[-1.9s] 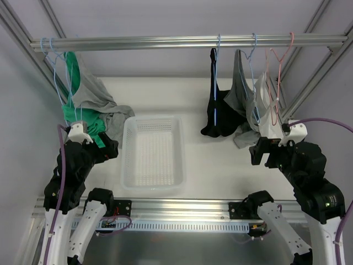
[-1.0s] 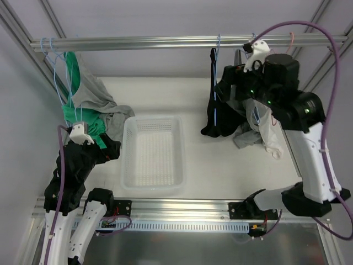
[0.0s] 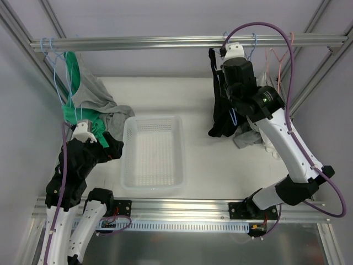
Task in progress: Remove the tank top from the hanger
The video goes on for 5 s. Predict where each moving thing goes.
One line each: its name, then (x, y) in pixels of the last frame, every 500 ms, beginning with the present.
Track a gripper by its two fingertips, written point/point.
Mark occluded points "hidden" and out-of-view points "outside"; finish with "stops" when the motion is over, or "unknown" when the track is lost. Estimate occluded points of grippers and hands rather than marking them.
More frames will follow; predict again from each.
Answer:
black tank top: (223, 108) (227, 105) (233, 123) (234, 136) (233, 136) (230, 140) (224, 154) (219, 157) stops
gray tank top: (243, 105) (243, 105) (243, 105) (244, 108) (244, 108) (243, 108) (242, 111) stops
blue wire hanger: (226, 80) (234, 84) (251, 122) (253, 132) (255, 137) (258, 140) (257, 115) (259, 86) (256, 116) (243, 112) (222, 79)
robot's left gripper: (103, 145)/(122, 142) (106, 144)/(125, 142) (169, 116)/(186, 123) (215, 102)/(230, 112) (221, 102)/(222, 102) (199, 80)/(200, 80) (231, 120)/(232, 120) (229, 170)/(230, 170) (193, 151)/(210, 162) (178, 134)/(197, 144) (172, 140)/(190, 151)
robot's right gripper: (227, 82)/(227, 82) (234, 86)/(234, 86) (254, 131)/(254, 131) (258, 147)/(258, 147) (260, 147)/(260, 147) (266, 166)/(266, 166) (257, 140)/(257, 140) (254, 108)/(254, 108) (261, 137)/(261, 137) (241, 118)/(241, 118) (219, 78)/(219, 78)

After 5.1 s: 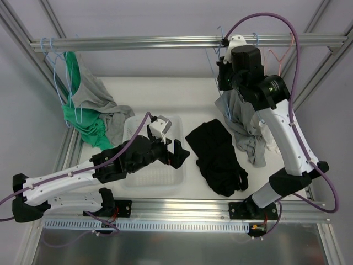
black tank top: (218, 157) (218, 157) (218, 157) (216, 156) (209, 161) (194, 142) (158, 125) (151, 158) stops
blue wire hanger: (220, 75) (217, 77) (214, 79) (210, 79) (213, 79) (210, 79) (214, 79) (210, 79) (213, 79) (213, 79) (209, 79)
robot's left gripper: (172, 141)/(189, 152) (180, 145)/(197, 157) (209, 152)/(225, 164) (215, 161)/(222, 166) (207, 163)/(208, 164) (188, 135)/(189, 136) (143, 111)/(144, 111) (138, 147)/(158, 147) (141, 139)/(160, 144) (146, 141)/(164, 148) (151, 137)/(167, 148)
robot's right gripper: (219, 78)/(219, 78) (209, 94)/(229, 91) (259, 132)/(283, 127) (257, 147)/(281, 140) (255, 146)/(279, 139) (257, 142)/(282, 135) (255, 137)/(280, 130) (246, 107)/(270, 101) (244, 89)/(256, 86) (245, 81)/(246, 81) (247, 77)/(247, 77)

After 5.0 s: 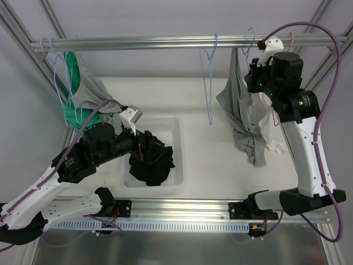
gray tank top: (240, 112) (242, 114) (254, 134) (255, 140) (248, 141) (248, 150) (243, 179) (225, 187) stops
blue wire hanger: (246, 76) (255, 90) (278, 121) (283, 132) (273, 142) (292, 160) (290, 115) (285, 100) (263, 123) (252, 103) (240, 80)
robot's left gripper: (151, 137)/(167, 148) (189, 104)/(203, 122) (244, 84)/(259, 104) (258, 104)/(259, 105) (241, 85)/(241, 85) (249, 87)/(250, 87) (246, 170)/(246, 170) (215, 162)/(222, 174) (202, 153)/(213, 173) (157, 136)/(177, 144) (148, 138)/(168, 143)
robot's right gripper: (247, 77)/(247, 77) (256, 93)/(256, 93) (281, 136)/(281, 136) (284, 147)/(284, 147) (275, 156)/(275, 156) (296, 189)/(296, 189) (288, 145)/(288, 145) (286, 130)/(286, 130) (264, 135)/(264, 135) (250, 110)/(250, 110) (246, 79)/(246, 79)

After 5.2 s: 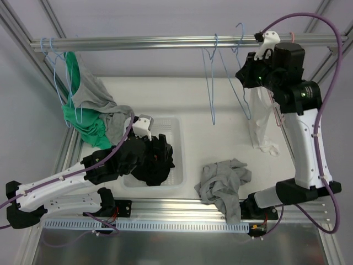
gray tank top: (225, 187) (225, 187) (225, 187) (226, 187) (211, 166) (174, 136) (155, 135) (150, 149) stops
white tank top: (262, 115) (262, 115) (262, 115) (262, 115) (262, 115) (262, 115) (262, 115) (262, 115) (262, 115) (261, 115) (256, 109)
blue wire hanger: (236, 72) (232, 74) (231, 76) stops
robot's left gripper: (149, 139)/(170, 145) (173, 146)/(191, 157) (214, 165)/(227, 182) (224, 178)/(226, 180) (208, 160)/(209, 161) (170, 122)/(171, 123) (139, 119)/(140, 119) (136, 138)/(157, 139) (126, 129)/(146, 133) (132, 140)/(152, 146) (133, 140)/(153, 147)
robot's right gripper: (238, 74)/(238, 74) (231, 83)/(235, 82) (252, 117)/(276, 112) (254, 137)/(277, 127) (251, 140)/(274, 130) (252, 138)/(275, 129) (250, 134)/(274, 125) (248, 115)/(273, 110) (266, 84)/(292, 82) (274, 76)/(277, 76) (271, 73)/(271, 73)

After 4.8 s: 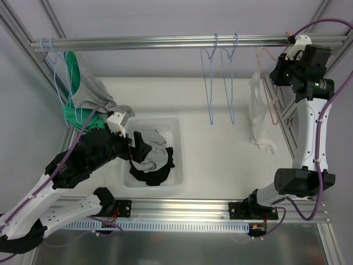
white tank top: (260, 114) (251, 101) (251, 134) (249, 159) (247, 159) (243, 154) (232, 161) (222, 169) (219, 179) (217, 188) (216, 189)
pink wire hanger: (272, 77) (276, 71) (279, 114) (280, 150) (280, 151) (272, 152) (276, 144) (280, 130) (278, 124) (277, 122) (272, 81)
robot's left gripper: (132, 139)/(152, 146) (137, 140)/(155, 148) (189, 103)/(204, 119) (252, 98)/(263, 122) (256, 104)/(258, 107) (244, 92)/(244, 92) (230, 79)/(231, 80) (233, 125)/(233, 126) (225, 167)/(225, 168) (209, 157)/(219, 167) (194, 147)/(209, 163)
robot's right gripper: (272, 75)/(272, 75) (275, 69)/(275, 69) (273, 126)/(273, 126) (277, 155)/(277, 155) (277, 158)/(277, 158) (271, 156)/(271, 156) (280, 179)/(280, 179) (276, 144)/(276, 144) (284, 115)/(284, 115) (279, 127)/(279, 127) (270, 76)/(270, 76)

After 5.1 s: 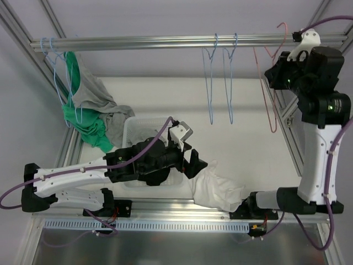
gray tank top: (149, 150) (149, 150) (149, 150) (149, 150) (149, 150) (149, 150) (149, 150) (147, 154) (144, 155) stops
white tank top: (216, 189) (216, 189) (216, 189) (216, 189) (219, 191) (196, 168) (168, 139) (160, 155) stops
pink wire hanger: (271, 75) (252, 75) (250, 78) (246, 78) (244, 78) (244, 78) (244, 78) stops
robot's left gripper: (192, 147)/(207, 163) (188, 152)/(203, 168) (196, 156)/(210, 173) (206, 171)/(219, 188) (211, 183)/(221, 197) (206, 175)/(207, 175) (166, 127)/(167, 127) (152, 157)/(155, 157) (127, 121)/(147, 115) (89, 137)/(110, 127) (82, 150)/(103, 139)
robot's right gripper: (267, 72)/(267, 72) (250, 73)/(250, 73) (240, 83)/(261, 82) (265, 116)/(292, 116) (261, 141)/(287, 135) (265, 145)/(292, 139) (269, 145)/(297, 139) (261, 143)/(287, 136) (252, 133)/(276, 131) (263, 144)/(289, 146) (258, 147)/(282, 147)

